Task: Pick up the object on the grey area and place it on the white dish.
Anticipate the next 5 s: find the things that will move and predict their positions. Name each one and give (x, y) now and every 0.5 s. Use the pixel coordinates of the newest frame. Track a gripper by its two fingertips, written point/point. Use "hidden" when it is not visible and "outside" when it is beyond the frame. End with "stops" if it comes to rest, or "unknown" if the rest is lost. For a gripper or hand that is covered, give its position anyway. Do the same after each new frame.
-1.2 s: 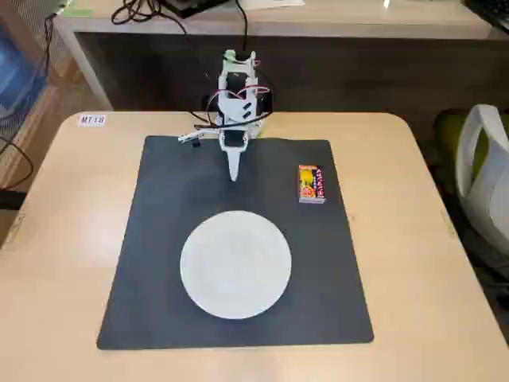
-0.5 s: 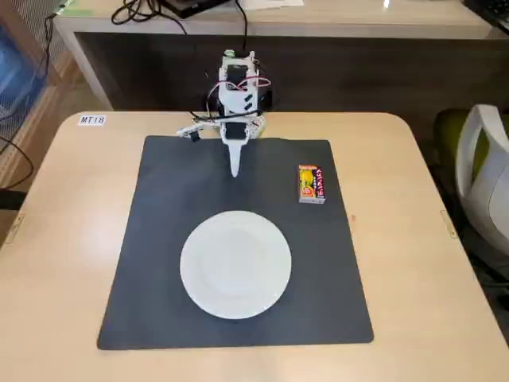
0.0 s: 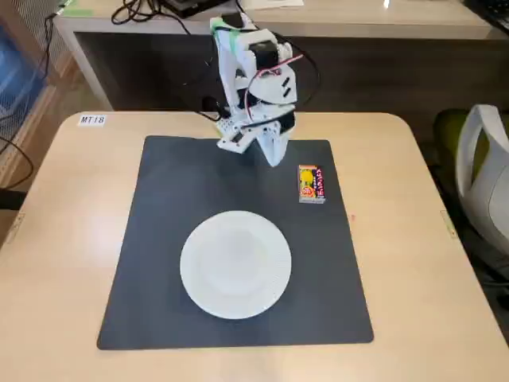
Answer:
colorful candy box: (311, 184) (311, 184) (311, 184) (311, 184) (310, 184) (310, 184) (270, 219) (246, 245) (247, 251) stops
gripper: (276, 164)/(276, 164) (301, 174)/(301, 174) (309, 176)/(315, 177) (300, 174)/(327, 177) (294, 180)/(314, 183) (294, 184)/(308, 186) (264, 211)/(277, 219) (242, 237)/(253, 249) (241, 235)/(260, 260) (236, 212)/(237, 214) (238, 151)/(238, 151)

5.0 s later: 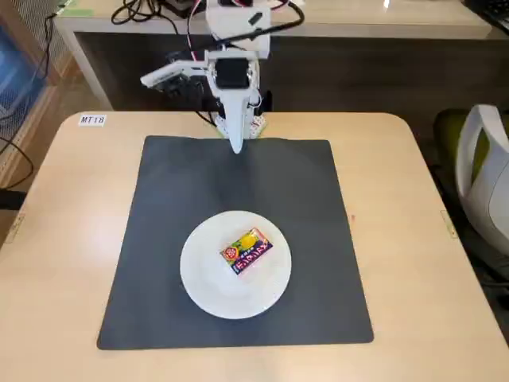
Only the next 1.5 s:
gripper: (238, 151)/(238, 151) (236, 167)/(236, 167) (236, 176)/(236, 176) (238, 179)/(238, 179)

